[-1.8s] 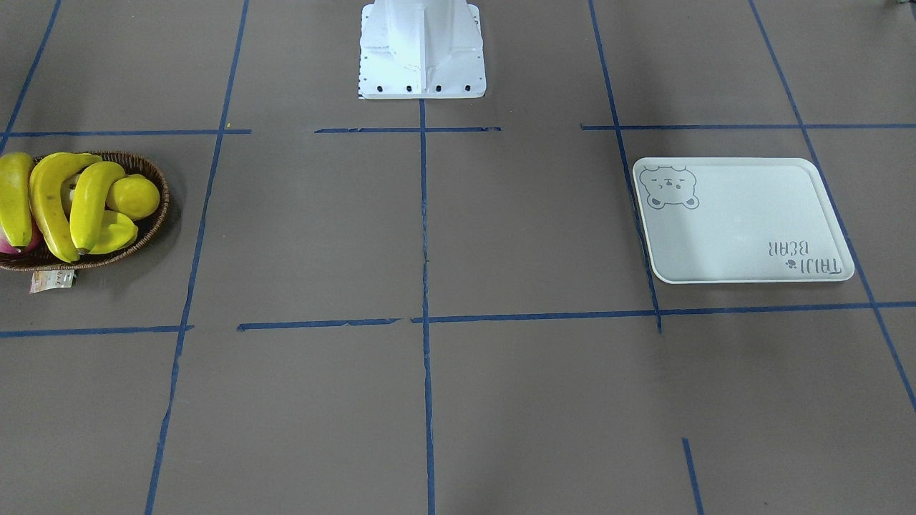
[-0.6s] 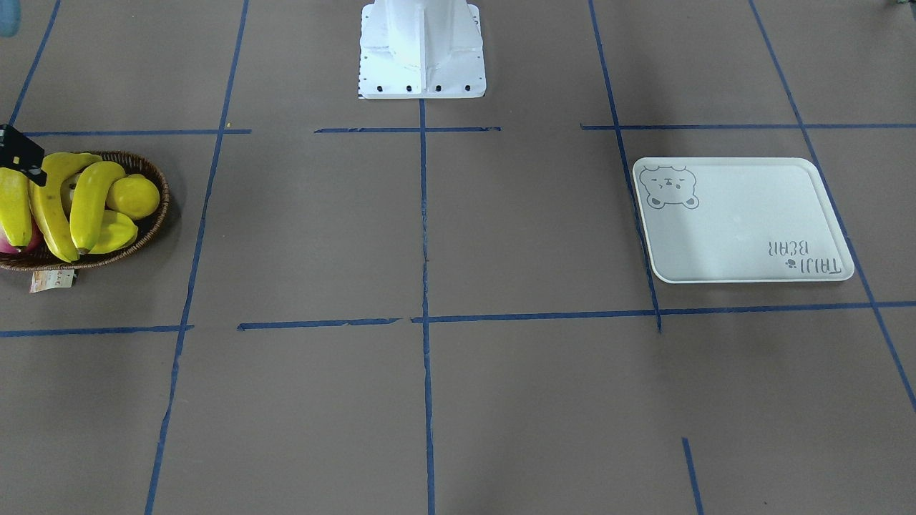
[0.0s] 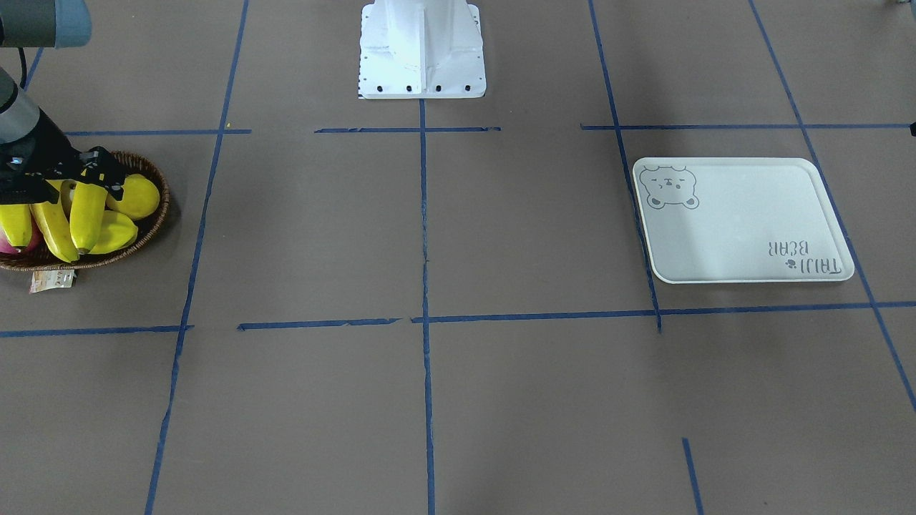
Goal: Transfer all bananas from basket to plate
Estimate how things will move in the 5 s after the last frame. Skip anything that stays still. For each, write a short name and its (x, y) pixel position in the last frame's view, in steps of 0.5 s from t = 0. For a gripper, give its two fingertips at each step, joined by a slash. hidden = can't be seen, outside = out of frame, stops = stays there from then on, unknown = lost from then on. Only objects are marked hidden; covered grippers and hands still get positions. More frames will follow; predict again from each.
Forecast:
yellow banana: (90, 203) (90, 203) (102, 201) (122, 198) (141, 195) (188, 194) (261, 197) (335, 200) (365, 187) (393, 174) (410, 160)
robot's left gripper: outside/(915, 132) outside/(910, 133) outside/(907, 134) outside/(905, 134) outside/(906, 140) outside/(902, 179) (841, 219)/(792, 192) (640, 209)/(602, 174) (516, 175)/(485, 129) (458, 148)/(431, 99) (447, 143)/(421, 93)
robot's right gripper: (120, 196)/(61, 199) (127, 203)/(73, 205) (119, 206)/(88, 207) (108, 197)/(81, 199) (122, 192)/(95, 193) (220, 206)/(196, 206) (299, 210)/(277, 211) (352, 206)/(330, 208) (385, 190)/(364, 193) (407, 177)/(386, 181) (422, 164)/(400, 169)

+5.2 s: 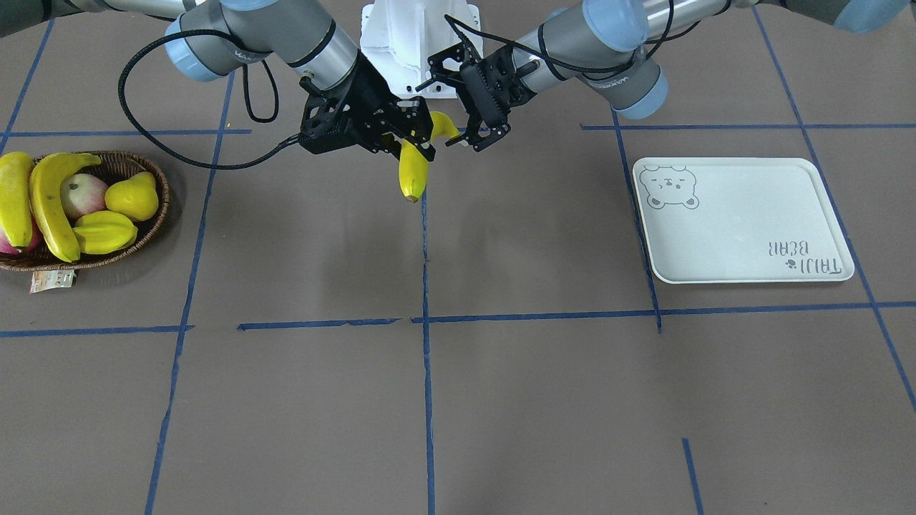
yellow banana: (418, 154) (420, 151) (423, 148) (426, 147) (479, 170) (563, 208) (667, 229) (737, 231) (763, 223) (789, 215) (813, 215)
robot's left gripper: (446, 141)/(419, 91) (443, 137)/(417, 90) (433, 128)/(418, 101) (431, 123)/(418, 102) (440, 129)/(427, 109) (524, 176)/(508, 161) (656, 210)/(638, 202) (736, 204)/(718, 198) (757, 199)/(738, 193) (764, 192)/(744, 187) (795, 173)/(773, 170)
robot's right gripper: (431, 157)/(410, 162) (437, 153)/(415, 158) (438, 153)/(416, 157) (439, 155)/(413, 160) (444, 150)/(398, 160) (419, 170)/(374, 177) (400, 185)/(356, 188) (394, 189)/(351, 191) (389, 192)/(345, 193) stops

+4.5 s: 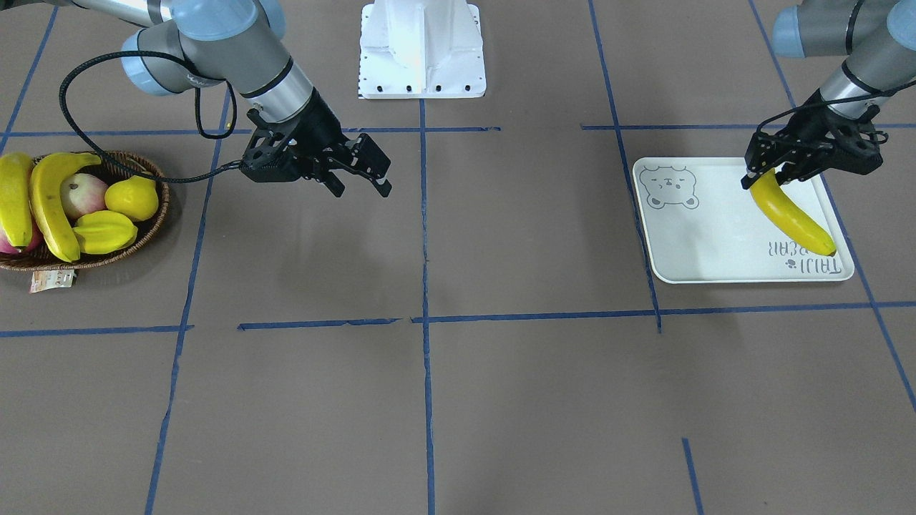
yellow banana: (790, 215) (814, 215) (837, 215) (819, 220) (802, 225) (793, 227) stops
robot's left gripper: (765, 191)/(745, 187) (796, 173)/(774, 169) (818, 188)/(797, 184) (802, 206)/(784, 203) (799, 203)/(768, 197) (804, 203)/(763, 193) (791, 195)/(745, 184) (783, 195)/(736, 183) stops
robot's right gripper: (387, 193)/(343, 194) (386, 193)/(343, 194) (388, 193)/(344, 193) (387, 193)/(344, 194) (387, 194)/(344, 194) (376, 198)/(332, 196) (308, 175)/(257, 170) (202, 155)/(144, 153) (129, 144)/(66, 144) (97, 151)/(42, 155) (84, 160)/(35, 161)

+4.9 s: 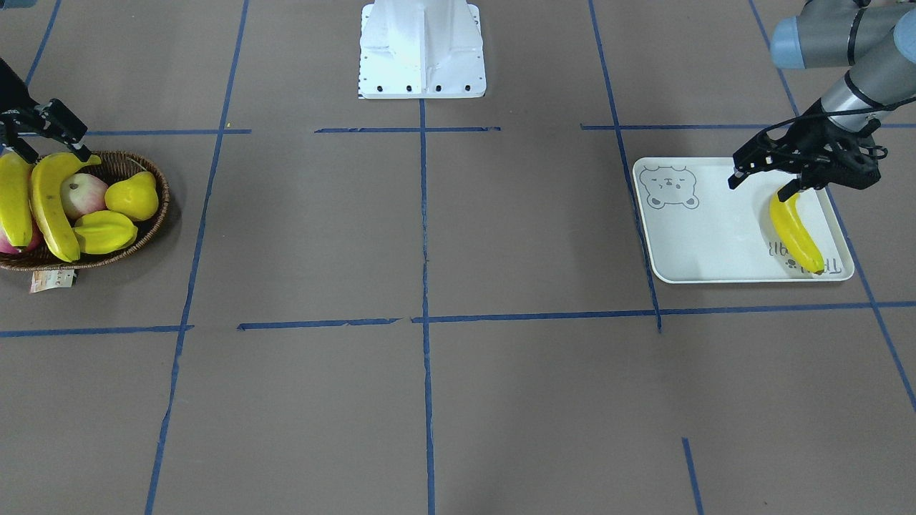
long yellow banana: (52, 202) (53, 204) (54, 207) (62, 204) (71, 199) (81, 195) (122, 206) (192, 219) (273, 224) (354, 229) (375, 220)
robot's left gripper: (778, 199)/(732, 187) (777, 199)/(730, 187) (777, 200)/(730, 187) (777, 199)/(730, 187) (776, 199)/(730, 187) (775, 201)/(729, 188) (745, 204)/(700, 194) (671, 201)/(630, 196) (584, 178)/(546, 179) (523, 169)/(488, 177) (475, 171)/(439, 184)
robot's right gripper: (87, 159)/(38, 161) (78, 168)/(29, 167) (87, 176)/(39, 175) (90, 182)/(49, 182) (84, 182)/(62, 182) (89, 173)/(67, 174) (126, 186)/(105, 188) (204, 207)/(184, 208) (299, 211)/(278, 210) (362, 206)/(340, 203) (395, 201)/(373, 197)

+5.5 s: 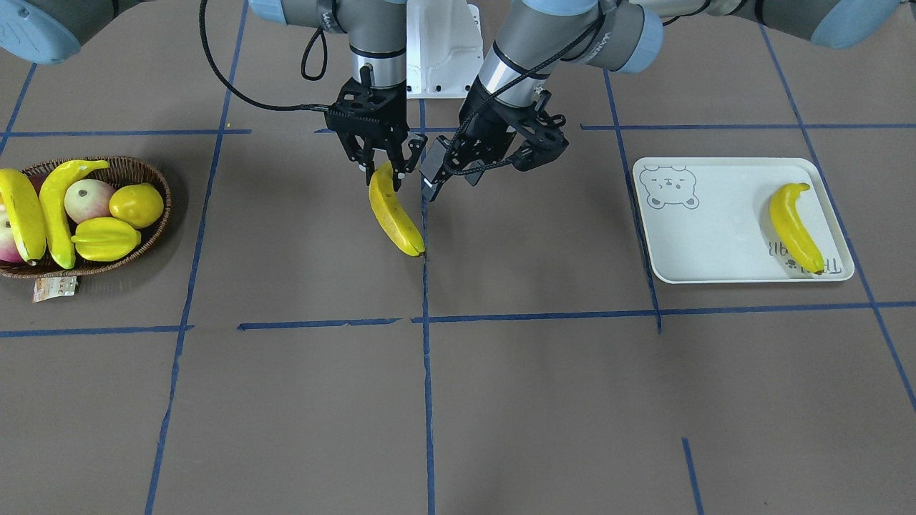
long yellow banana: (394, 210) (402, 201) (409, 195) (411, 195) (408, 193) (408, 191) (409, 187) (419, 186) (463, 195) (506, 203) (593, 205)
robot's left gripper: (468, 183)/(429, 197) (454, 197)/(413, 213) (445, 197)/(404, 212) (435, 192)/(396, 205) (431, 197)/(400, 207) (431, 199)/(401, 209) (431, 201)/(404, 210) (423, 203)/(408, 207) (430, 206)/(415, 211) (505, 222)/(491, 228) (601, 221)/(589, 227)
robot's right gripper: (395, 189)/(372, 184) (402, 179)/(379, 175) (408, 172)/(385, 170) (409, 172)/(386, 169) (406, 172)/(383, 169) (410, 168)/(387, 165) (409, 165)/(386, 162) (411, 163)/(385, 161) (428, 142)/(375, 140) (405, 152)/(351, 147) (383, 163)/(329, 156)

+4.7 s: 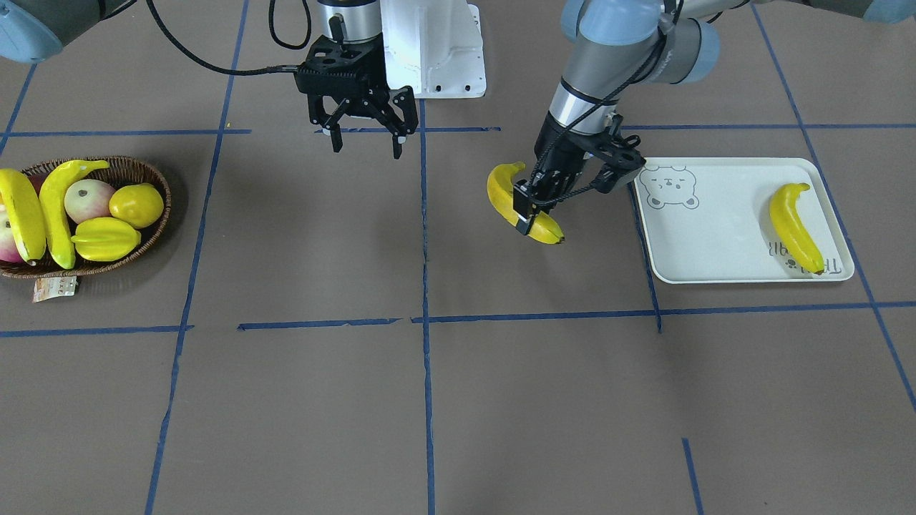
long yellow banana: (520, 206) (627, 205) (714, 210) (753, 228) (769, 235) stops
robot's left gripper: (531, 225)/(519, 231) (638, 219)/(625, 225) (736, 233)/(723, 240) (773, 256)/(761, 262) (792, 251)/(776, 259) (798, 233)/(766, 244) (753, 222)/(716, 222) (721, 219)/(682, 216) (715, 218)/(675, 215) (708, 217)/(669, 214) (706, 218)/(666, 214)
robot's right gripper: (396, 156)/(342, 151) (379, 165)/(324, 158) (369, 170)/(315, 162) (369, 170)/(315, 162) (371, 169)/(317, 161) (371, 168)/(317, 160) (326, 152)/(271, 146) (239, 151)/(178, 146) (161, 143)/(93, 142) (94, 149)/(22, 157) (74, 156)/(3, 168)

